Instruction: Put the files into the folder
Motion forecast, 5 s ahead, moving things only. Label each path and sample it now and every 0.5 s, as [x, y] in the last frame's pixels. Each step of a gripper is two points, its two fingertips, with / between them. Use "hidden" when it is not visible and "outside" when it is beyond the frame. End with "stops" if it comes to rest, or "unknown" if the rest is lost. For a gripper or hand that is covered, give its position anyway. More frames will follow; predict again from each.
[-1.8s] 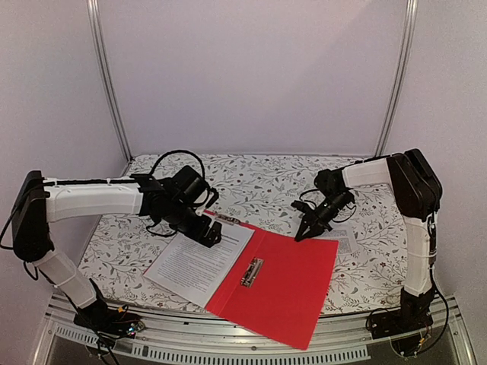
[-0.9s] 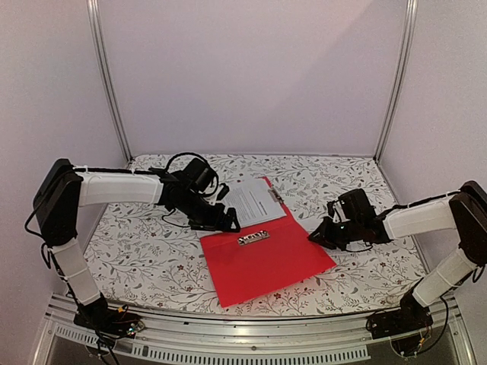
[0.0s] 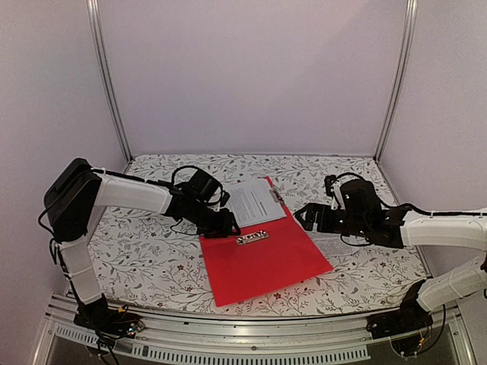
red folder: [255, 243] [255, 244] [256, 248] [257, 247] [258, 247] [257, 248] [258, 249] [258, 250] [259, 252] [245, 259] [241, 258]
small printed paper sheet: [326, 239] [326, 239] [326, 239] [326, 239] [326, 239] [326, 239] [326, 239] [326, 239] [326, 240] [326, 259] [326, 262]
left gripper: [232, 236]/[240, 233] [238, 240]/[243, 237] [239, 240]/[244, 238] [240, 242]/[245, 239] [240, 243]/[245, 241] [240, 244]/[244, 241] [240, 245]/[245, 242] [240, 246]/[245, 243] [240, 247]/[245, 244] [229, 250]/[233, 247] [228, 251]/[232, 249]
right gripper: [294, 214]/[307, 230] [282, 230]/[296, 242] [277, 233]/[292, 245] [277, 234]/[292, 247] [276, 237]/[290, 249] [274, 241]/[289, 252] [273, 242]/[289, 254] [273, 243]/[288, 255] [272, 244]/[287, 256] [265, 239]/[285, 249] [254, 254]/[274, 260]

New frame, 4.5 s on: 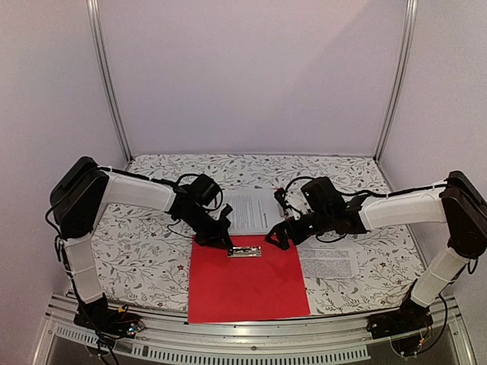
red folder: [245, 259] [241, 258] [241, 258] [241, 258] [240, 258] [240, 257] [239, 256] [240, 256] [238, 256] stops
left gripper: [229, 250]/[233, 247] [228, 251]/[232, 249] [229, 251]/[233, 249] [229, 251]/[233, 248] [229, 250]/[233, 248] [229, 250]/[233, 247] [229, 249]/[233, 246] [229, 249]/[233, 246] [227, 248]/[232, 245] [227, 244]/[231, 242] [230, 239]/[235, 237]
right gripper: [265, 239]/[285, 249] [254, 254]/[274, 260] [250, 256]/[269, 259] [249, 255]/[267, 258] [248, 255]/[266, 258] [247, 255]/[265, 258] [247, 254]/[264, 258] [247, 254]/[264, 257] [246, 254]/[263, 258] [243, 256]/[261, 260] [250, 255]/[270, 261]

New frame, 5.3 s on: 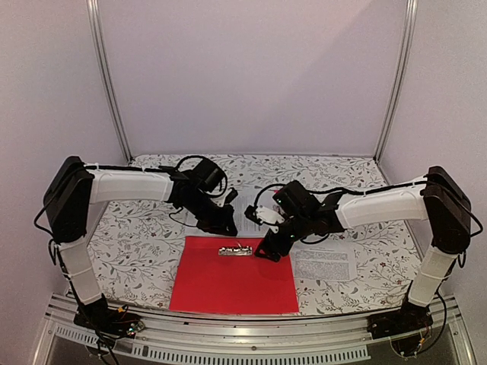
small printed paper sheet: [323, 261] [323, 261] [323, 261] [323, 261] [325, 261] [326, 261] [326, 261] [326, 261] [326, 260] [327, 260] [331, 229]
left gripper: [231, 236]/[237, 233] [271, 236]/[277, 234] [247, 243]/[256, 238] [259, 246]/[269, 241] [270, 250]/[281, 246] [265, 251]/[276, 246] [256, 251]/[267, 245] [248, 250]/[260, 242] [244, 246]/[257, 237] [242, 243]/[256, 235] [237, 234]/[252, 227]
right gripper: [255, 254]/[275, 262] [278, 253]/[297, 265] [278, 253]/[297, 265] [283, 251]/[300, 264] [311, 232]/[321, 248] [327, 240]/[339, 253] [337, 257]/[354, 265] [345, 272]/[366, 276] [344, 276]/[361, 278] [347, 274]/[355, 275] [349, 237]/[354, 240]

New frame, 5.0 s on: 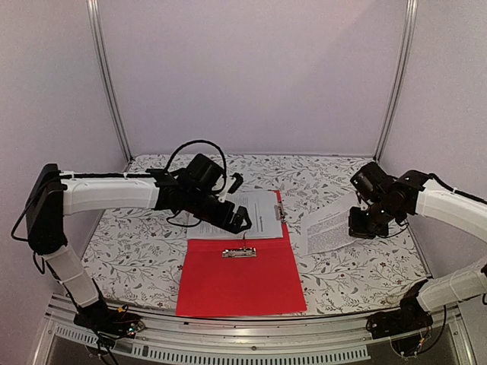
small printed paper sheet: [332, 226] [346, 174] [308, 157] [305, 159] [305, 175] [297, 183] [290, 190] [281, 208] [269, 246] [258, 282] [250, 296]
left gripper: [237, 233]/[251, 226] [249, 196]/[265, 190] [267, 197]/[280, 180] [277, 189]/[286, 170] [283, 189]/[287, 176] [277, 185]/[280, 176] [272, 181]/[273, 176] [263, 191]/[264, 188] [248, 228]/[249, 225] [234, 263]/[235, 260] [224, 281]/[225, 278]
right gripper: [349, 233]/[354, 236] [338, 187]/[341, 190] [312, 167]/[314, 170] [307, 168]/[310, 171] [307, 178]/[310, 181] [309, 181]/[318, 189] [310, 185]/[326, 196] [311, 188]/[330, 202] [312, 190]/[329, 204] [310, 194]/[326, 207] [299, 203]/[313, 213]

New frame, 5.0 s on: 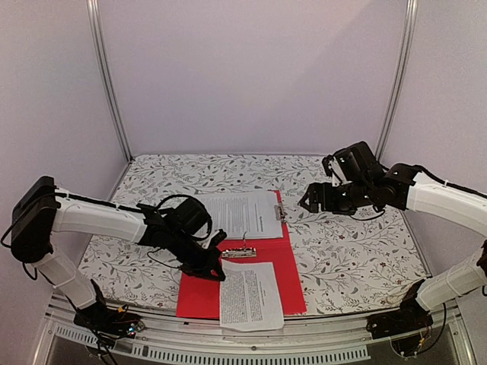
small printed paper sheet: [250, 296] [247, 294] [244, 293] [245, 290] [244, 288] [243, 287] [243, 287] [243, 287] [243, 285] stops
left gripper: [224, 281]/[225, 278] [221, 280]/[223, 277] [220, 279]/[222, 276] [219, 277]/[221, 274] [221, 274]/[222, 270] [219, 274]/[221, 271] [219, 274]/[221, 270] [215, 272]/[222, 269] [212, 258]/[219, 255] [216, 245]/[224, 242] [234, 237]/[243, 233]
right gripper: [299, 203]/[314, 213] [293, 208]/[307, 217] [288, 212]/[302, 221] [286, 212]/[301, 221] [285, 214]/[300, 221] [282, 215]/[298, 222] [282, 217]/[298, 223] [280, 217]/[296, 225] [267, 237]/[285, 243] [258, 258]/[278, 262] [259, 274]/[279, 276]

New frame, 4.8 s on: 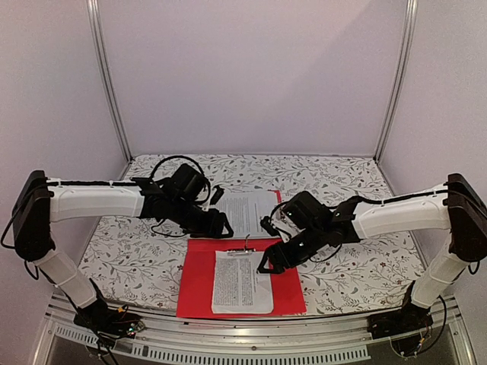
left gripper: [225, 238]/[233, 234] [242, 236]/[252, 232] [248, 239]/[256, 235] [248, 245]/[255, 241] [245, 246]/[251, 243] [240, 249]/[246, 246] [237, 251]/[243, 248] [236, 249]/[242, 246] [236, 246]/[242, 243] [235, 245]/[241, 243] [230, 247]/[237, 244]
right gripper: [258, 271]/[278, 274] [261, 278]/[281, 280] stops

